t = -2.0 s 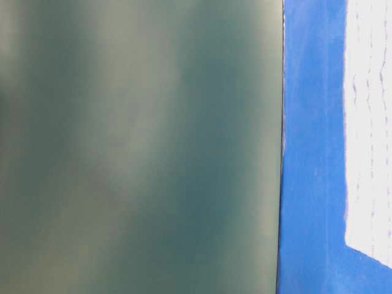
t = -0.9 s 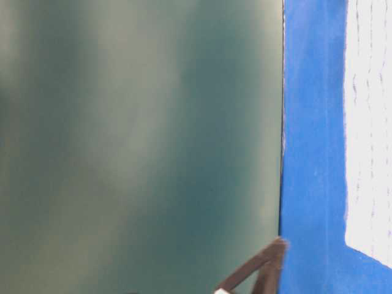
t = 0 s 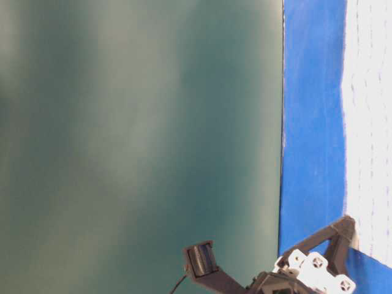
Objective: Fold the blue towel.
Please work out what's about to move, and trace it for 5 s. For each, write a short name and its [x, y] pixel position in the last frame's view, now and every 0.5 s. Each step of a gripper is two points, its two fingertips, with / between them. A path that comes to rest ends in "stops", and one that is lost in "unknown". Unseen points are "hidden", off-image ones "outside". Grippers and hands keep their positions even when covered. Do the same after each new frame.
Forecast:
blue-striped white towel: [369, 129] [367, 130] [361, 135] [368, 126] hidden hidden hidden hidden hidden hidden hidden
left gripper: [353, 221]/[349, 217] [347, 230]/[344, 228] [325, 220]/[322, 217] [361, 240]/[355, 236] [391, 283]/[391, 280] outside [391, 287]/[391, 284] [391, 281]/[389, 269] [391, 277]/[390, 260] [391, 269]/[391, 258] [391, 281]/[391, 276]

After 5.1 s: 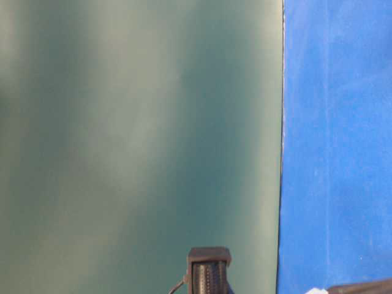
blue-striped white towel: hidden [351, 173] [321, 151] [319, 134] [320, 78] [328, 45] [313, 18] [303, 14] [344, 34] [350, 62] [352, 78]
left gripper: [391, 285]/[391, 281] [298, 270]/[293, 265] [250, 273]/[244, 269] [257, 225]/[251, 220] [282, 108]/[275, 103] [287, 34]/[280, 30] [270, 0]/[264, 0] [299, 0]/[293, 0] [360, 1]/[353, 0] [386, 13]/[379, 8] [343, 65]/[338, 62]
right gripper: outside outside outside outside [212, 27]/[214, 24] [213, 53]/[215, 50] [220, 34]/[223, 31] [254, 30]/[256, 27] [252, 94]/[254, 90] [252, 101]/[254, 97] [234, 90]/[236, 86]

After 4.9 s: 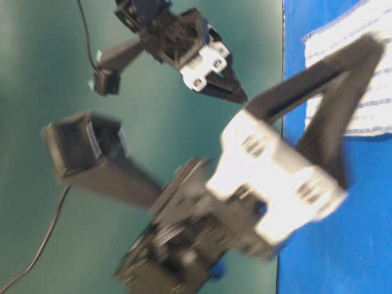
blue-striped white towel: [352, 78] [352, 78] [352, 78] [352, 78] [352, 78] [352, 78] [351, 77] [347, 77] [338, 78] [331, 78] [342, 73]
left gripper: [380, 42]/[372, 35] [199, 154]/[210, 165] [171, 203]/[184, 210] [194, 182]/[203, 190] [248, 142]/[253, 144] [290, 131]/[290, 130] [313, 127]/[312, 127] [301, 128]/[303, 131] [279, 127]/[282, 130] [266, 127]/[269, 130] [304, 129]/[301, 127]
right gripper: [244, 102]/[246, 98] [192, 42]/[196, 39] outside outside [259, 37]/[263, 33] [294, 50]/[297, 43] [313, 56]/[316, 50] [304, 54]/[306, 50] [285, 53]/[287, 50] [266, 53]/[269, 50] [290, 28]/[293, 25]

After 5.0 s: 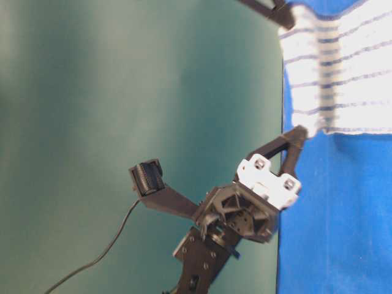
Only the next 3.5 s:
blue-striped white towel: [342, 73] [365, 64] [367, 66] [369, 67] stops
left gripper: [304, 129]/[301, 127] [364, 116]/[358, 113] [375, 122]/[367, 120] [386, 128]/[375, 127] [350, 157]/[325, 159] [203, 252]/[211, 282] outside outside

